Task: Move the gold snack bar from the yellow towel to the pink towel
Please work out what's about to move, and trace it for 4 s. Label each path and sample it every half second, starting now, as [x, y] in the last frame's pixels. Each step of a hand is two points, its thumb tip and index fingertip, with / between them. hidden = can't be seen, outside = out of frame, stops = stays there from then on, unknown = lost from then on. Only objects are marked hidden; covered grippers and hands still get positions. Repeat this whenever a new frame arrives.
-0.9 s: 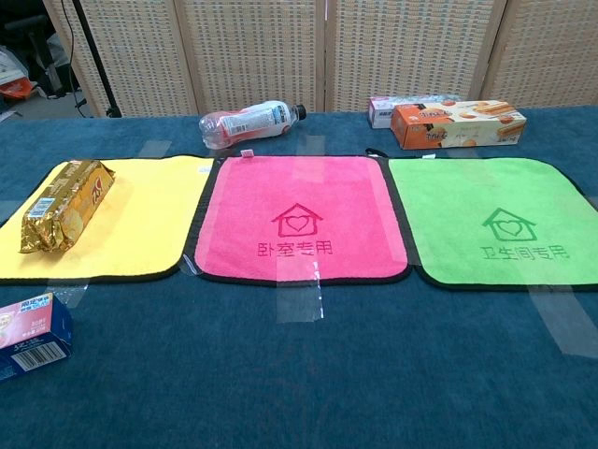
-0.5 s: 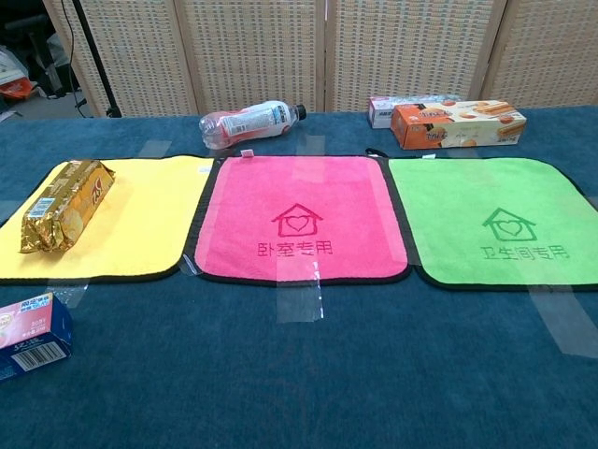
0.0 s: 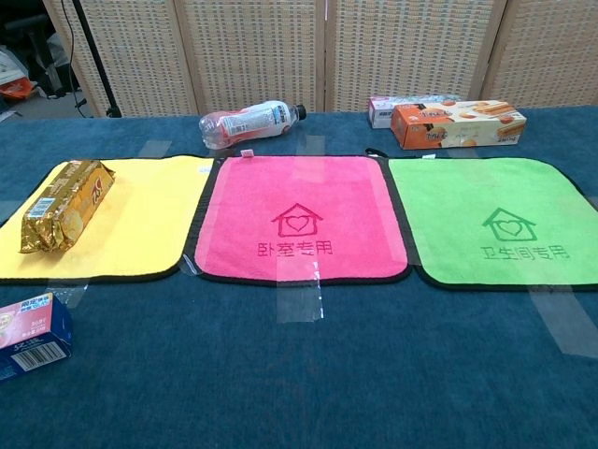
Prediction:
gold snack bar: [67, 206] [67, 206] [77, 205] [127, 201] [182, 201] [232, 202] [270, 207] [275, 208] [275, 208]
left robot hand: outside [0, 161]/[14, 145] [45, 182]/[73, 166] [113, 175]/[134, 159] [178, 176]/[191, 160] [233, 174]/[240, 159] [274, 174]/[277, 158] [248, 148]/[244, 110] outside

